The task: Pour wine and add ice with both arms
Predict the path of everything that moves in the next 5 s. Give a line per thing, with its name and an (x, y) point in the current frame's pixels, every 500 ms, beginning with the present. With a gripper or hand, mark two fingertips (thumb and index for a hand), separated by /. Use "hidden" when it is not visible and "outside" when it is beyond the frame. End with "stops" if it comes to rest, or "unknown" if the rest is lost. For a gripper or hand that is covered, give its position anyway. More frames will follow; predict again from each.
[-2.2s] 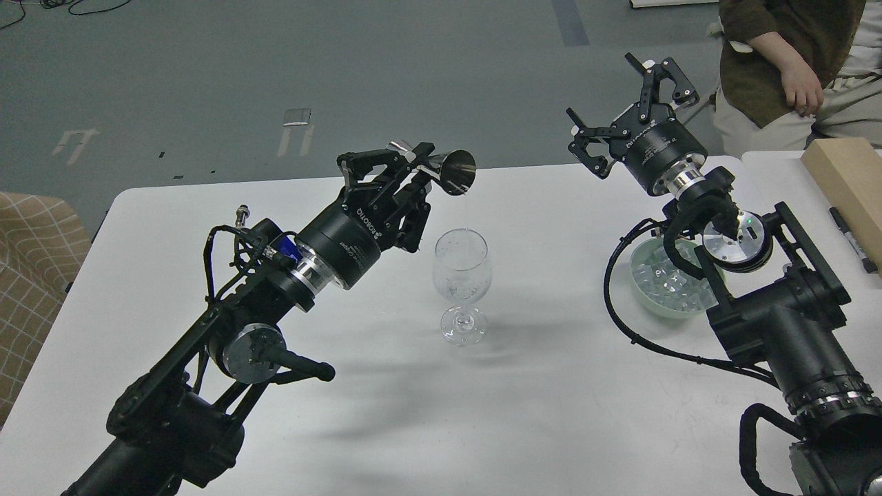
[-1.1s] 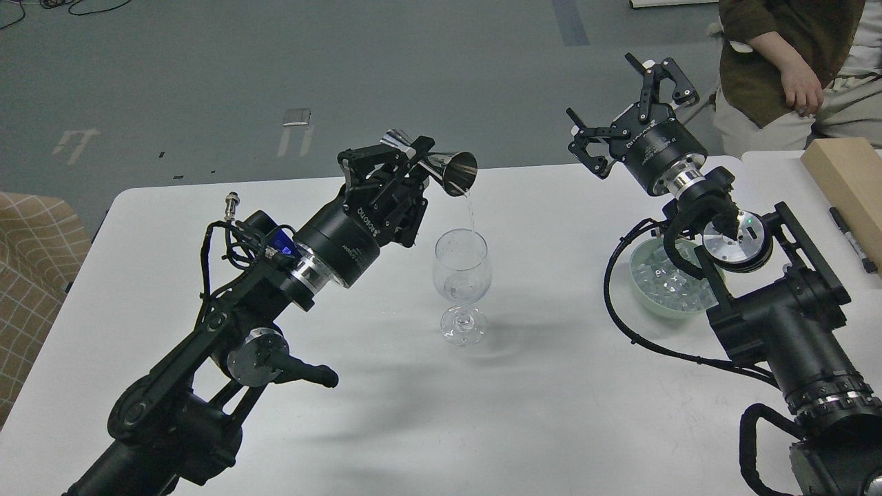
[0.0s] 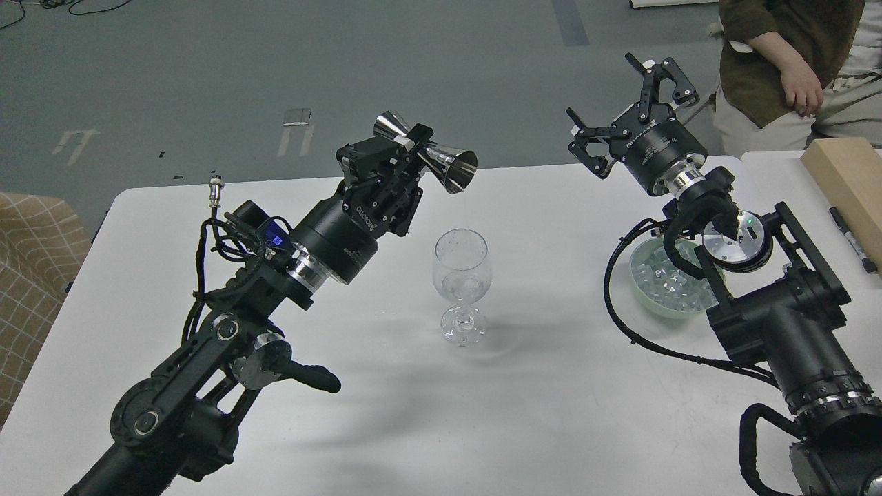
steel jigger: (426, 152) (428, 150) (430, 149) (430, 149) (426, 149) (418, 159) (414, 169) (389, 175) (309, 167) (237, 175) (223, 204)
left robot hand: (419, 163)/(429, 131) (420, 161)/(432, 130) (423, 160)/(436, 130) (424, 160)/(438, 131) (419, 160)/(433, 131) (413, 171)/(420, 140) (411, 183)/(412, 153) (393, 187)/(388, 160) (316, 185)/(304, 161) (251, 199)/(229, 181) (237, 222)/(213, 214)
robot's left gripper: (427, 134)/(427, 134) (427, 129)/(427, 129) (434, 131)/(434, 131) (435, 133)/(435, 133) (430, 133)/(430, 133) (420, 143)/(420, 143) (415, 158)/(415, 158) (393, 163)/(393, 163) (306, 161)/(306, 161) (238, 177)/(238, 177) (221, 209)/(221, 209)

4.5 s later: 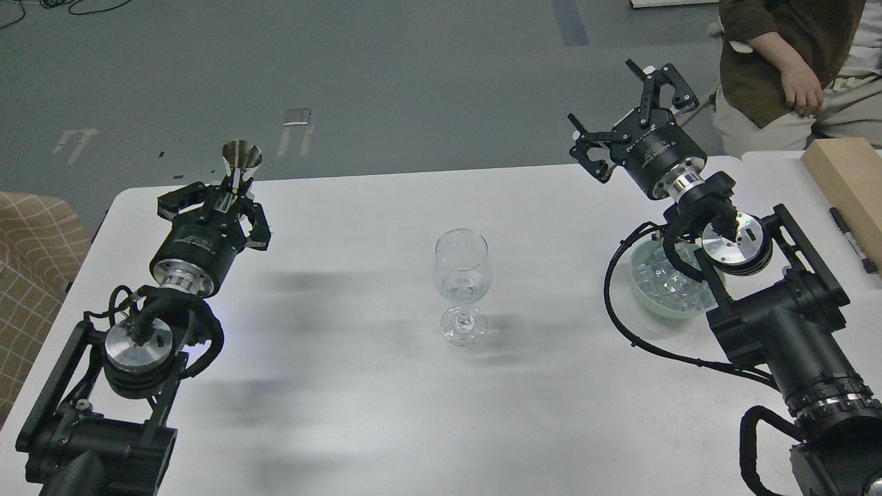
steel jigger: (236, 175) (223, 205) (217, 218) (217, 228) (218, 236) (223, 250) (228, 262) stops
left robot hand: (249, 200)/(227, 182) (237, 223)/(213, 215) (229, 234)/(206, 227) (230, 238)/(202, 231) (230, 243)/(200, 235) (234, 251)/(200, 246) (238, 257)/(199, 253) (242, 248)/(197, 245) (250, 240)/(185, 236) (215, 200)/(139, 188) (172, 139)/(84, 113)
robot's left gripper: (236, 178)/(236, 178) (221, 210)/(221, 210) (212, 220)/(221, 221) (205, 221)/(226, 221) (203, 226)/(226, 227) (202, 237)/(231, 238) (203, 244)/(234, 245) (196, 245)/(241, 246) (186, 239)/(247, 242) (168, 221)/(233, 226) (82, 121)/(163, 142)

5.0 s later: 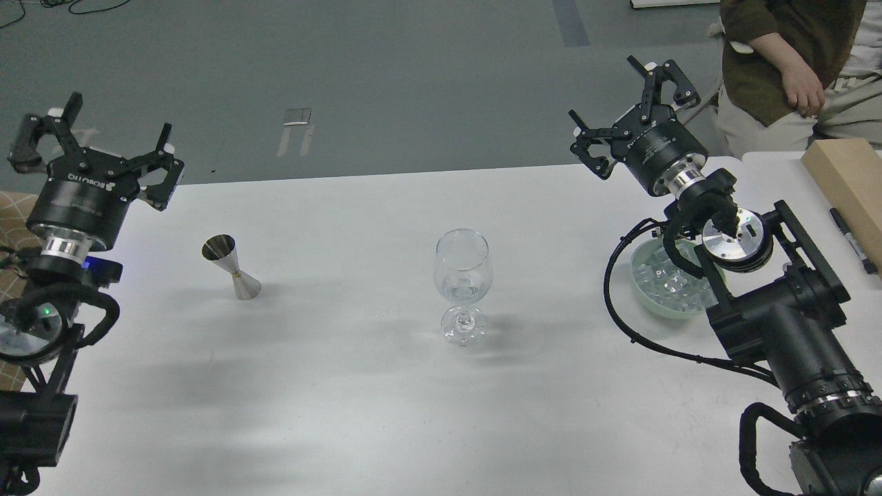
left robot hand: (167, 125)/(77, 95) (211, 62)/(136, 0) (234, 98)/(180, 34) (225, 92)/(166, 32) (228, 92)/(170, 32) (229, 90)/(171, 28) (229, 91)/(171, 29) (233, 90)/(175, 28) (235, 90)/(177, 28) stops
right robot hand: (571, 112)/(628, 56) (569, 109)/(628, 54) (564, 99)/(622, 43) (551, 107)/(603, 48) (554, 120)/(579, 60) (612, 131)/(588, 79) (662, 129)/(630, 109) (676, 165)/(664, 150) (682, 220)/(666, 204) (691, 261)/(675, 244) (683, 281)/(670, 263)
robot's left gripper: (78, 101)/(161, 127) outside/(207, 57) (176, 35)/(229, 93) (166, 35)/(222, 91) (165, 31)/(221, 87) (166, 29)/(223, 85) (168, 30)/(224, 86) (173, 29)/(229, 85) stops
robot's right gripper: (629, 62)/(575, 110) (628, 59)/(575, 108) (621, 46)/(568, 97) (621, 48)/(569, 99) (557, 63)/(538, 126) (590, 78)/(608, 129) (635, 114)/(679, 139) (670, 161)/(723, 166) (651, 206)/(699, 200) (682, 250)/(731, 234) (673, 265)/(708, 253)

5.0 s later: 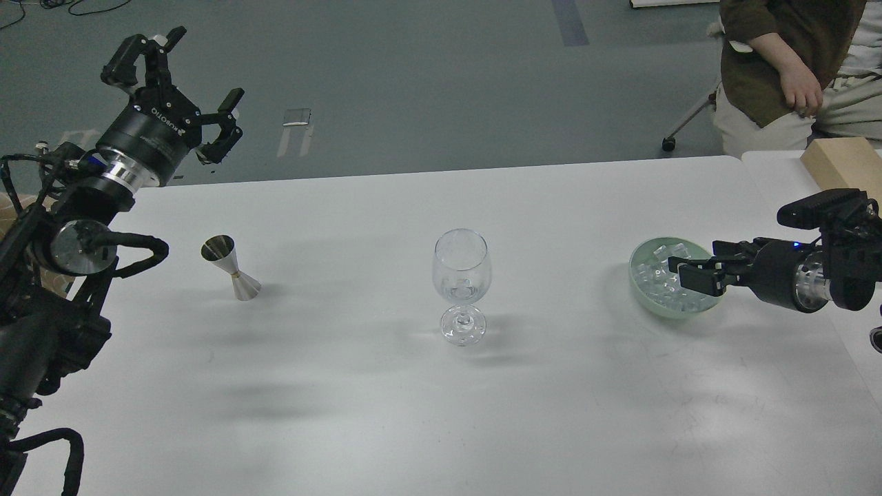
clear ice cube: (663, 281) (663, 281) (663, 281) (663, 282) (665, 284) (663, 265) (631, 211) (571, 150) (502, 114) (466, 155) (452, 194)
left robot hand: (241, 91)/(183, 29) (241, 90)/(183, 29) (241, 90)/(182, 28) (240, 90)/(182, 28) (243, 90)/(186, 28) (249, 90)/(192, 29) (249, 89)/(191, 29) (248, 89)/(191, 28) (247, 87)/(189, 26) (245, 79)/(186, 17) (244, 70)/(182, 7)
right robot hand: (682, 281)/(670, 263) (671, 284)/(660, 269) (668, 284)/(659, 270) (664, 286)/(655, 273) (666, 287)/(656, 274) (664, 267)/(653, 253) (635, 211)/(620, 197) (577, 147)/(558, 134) (511, 107)/(487, 96) (475, 149)/(449, 138) (461, 187)/(435, 177)
robot's left gripper: (179, 31)/(235, 86) (178, 30)/(234, 86) (178, 30)/(234, 86) (178, 30)/(234, 86) (183, 30)/(239, 86) (187, 30)/(243, 86) (188, 31)/(243, 87) (187, 30)/(243, 85) (185, 28)/(241, 84) (183, 18)/(240, 74) (178, 6)/(237, 64)
robot's right gripper: (673, 266)/(707, 254) (662, 273)/(695, 263) (661, 275)/(688, 266) (655, 277)/(678, 270) (664, 279)/(668, 278) (658, 256)/(658, 256) (644, 190)/(644, 190) (589, 105)/(589, 105) (495, 99)/(495, 99) (453, 144)/(453, 144) (444, 182)/(444, 182)

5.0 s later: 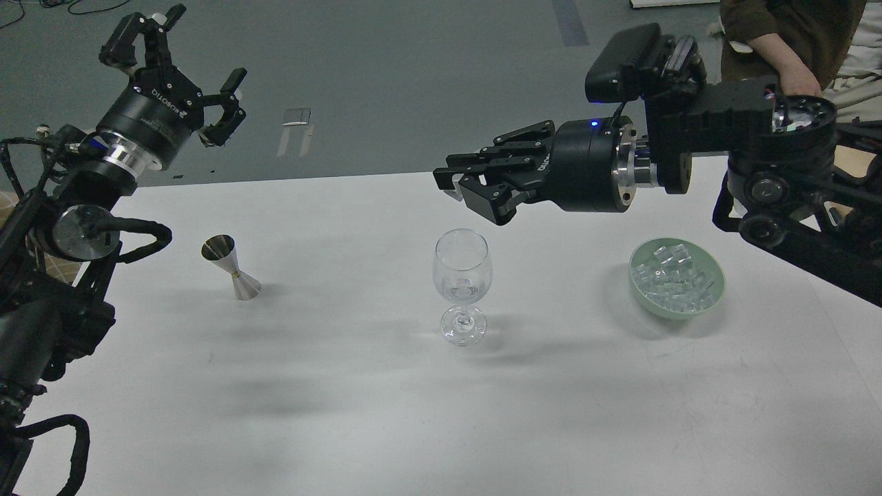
clear ice cube: (452, 193) (441, 209) (449, 218) (441, 229) (434, 236) (436, 234) (432, 238) (431, 243) (434, 243) (443, 241) (444, 243)
right robot hand: (462, 186)/(436, 176) (448, 204)/(425, 194) (453, 211)/(433, 202) (445, 223)/(425, 213) (437, 229)/(416, 220) (438, 227)/(418, 219) (434, 231)/(414, 223) (434, 237)/(413, 228) (435, 236)/(416, 227) (444, 234)/(425, 226) (446, 236)/(427, 227)
robot's right gripper: (444, 181)/(444, 181) (433, 197)/(433, 197) (442, 203)/(442, 203) (434, 215)/(434, 215) (426, 222)/(426, 222) (426, 221)/(428, 220) (423, 224)/(425, 223) (421, 233)/(425, 228) (423, 232)/(428, 226) (432, 231)/(437, 226) (433, 233)/(439, 227)

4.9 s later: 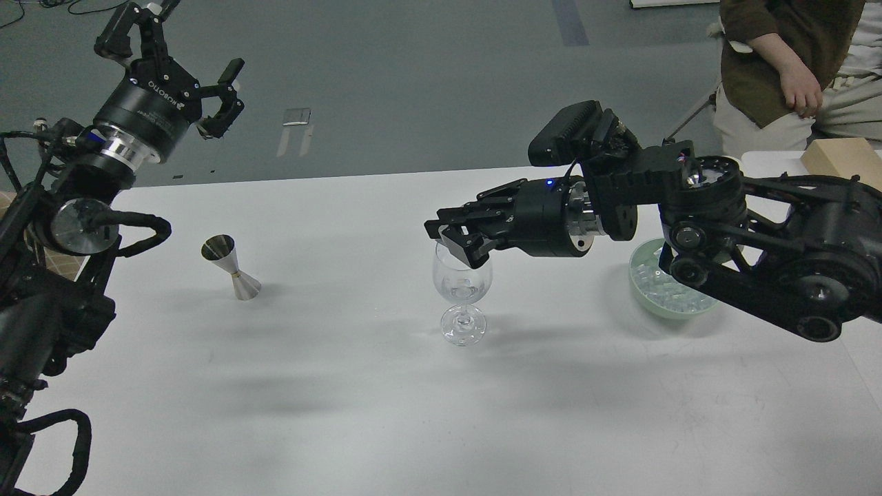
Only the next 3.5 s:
clear ice cube: (444, 242) (444, 248) (462, 286) stops
left robot hand: (241, 61)/(178, 0) (241, 61)/(178, 0) (241, 61)/(178, 0) (241, 58)/(175, 0) (242, 51)/(171, 0) (248, 46)/(173, 0) (253, 41)/(175, 0) (259, 39)/(179, 0)
right robot hand: (446, 236)/(427, 227) (443, 237)/(423, 229) (437, 249)/(416, 237) (466, 157)/(438, 143) (529, 59)/(504, 27) (558, 38)/(560, 16) (588, 16)/(617, 6) (602, 6)/(648, 0)
robot's left gripper: outside/(235, 56) outside/(235, 57) outside/(234, 57) outside/(234, 54) outside/(234, 48) outside/(236, 33) outside/(242, 34) outside/(252, 36)
robot's right gripper: (433, 232)/(439, 226) (423, 246)/(456, 214) (420, 242)/(457, 207) (426, 170)/(469, 145) (517, 6)/(537, 46) outside outside outside

